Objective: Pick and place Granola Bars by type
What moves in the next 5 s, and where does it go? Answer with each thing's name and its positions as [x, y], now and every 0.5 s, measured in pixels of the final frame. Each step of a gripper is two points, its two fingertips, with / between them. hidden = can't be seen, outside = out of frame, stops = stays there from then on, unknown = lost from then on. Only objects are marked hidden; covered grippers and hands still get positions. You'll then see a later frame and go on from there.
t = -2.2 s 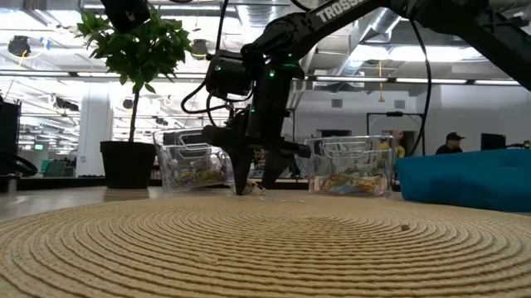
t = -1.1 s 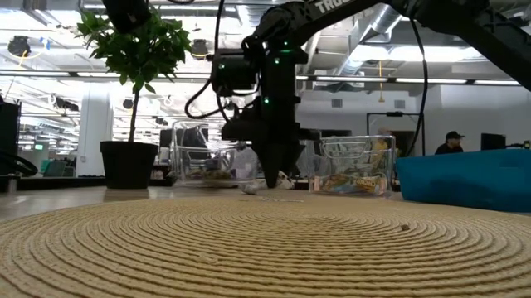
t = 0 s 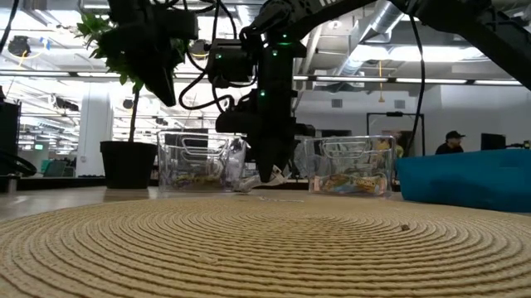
white wrapped granola bar: [262, 180] [268, 179] [276, 154] [297, 110] [326, 101] [333, 107] [343, 114] [342, 176] stops
robot's left gripper: [173, 106]/[171, 107] [146, 119]/[146, 119] [144, 64]/[144, 64] [146, 53]/[146, 53] [151, 49]/[151, 49] [151, 49]/[151, 49] [157, 41]/[157, 41] [157, 41]/[157, 41] [163, 35]/[163, 35] stops
robot's right gripper: [267, 181]/[273, 180] [269, 180]/[275, 179] [290, 167]/[295, 166] [302, 105]/[307, 105] [329, 103]/[334, 102] [331, 106]/[337, 106] [335, 114]/[343, 113] [324, 115]/[346, 113] [280, 42]/[296, 48] outside/[367, 15] outside/[421, 31]

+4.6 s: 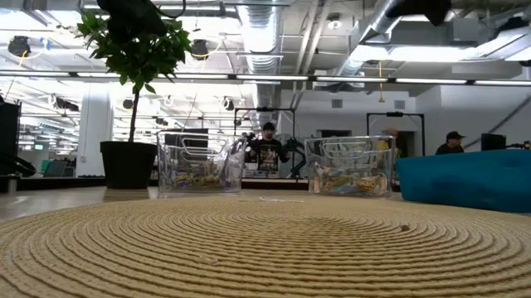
robot's left gripper: [166, 34]/[166, 34] [166, 33]/[166, 33] [166, 34]/[166, 34] [166, 34]/[166, 34] [166, 34]/[166, 34] [165, 35]/[165, 35] [165, 37]/[165, 37] [148, 53]/[148, 53] [114, 68]/[114, 68] [126, 56]/[126, 56] [127, 62]/[127, 62]
robot's right gripper: outside/[380, 14] outside/[429, 27] outside outside outside/[453, 9] [498, 27]/[454, 57] stops

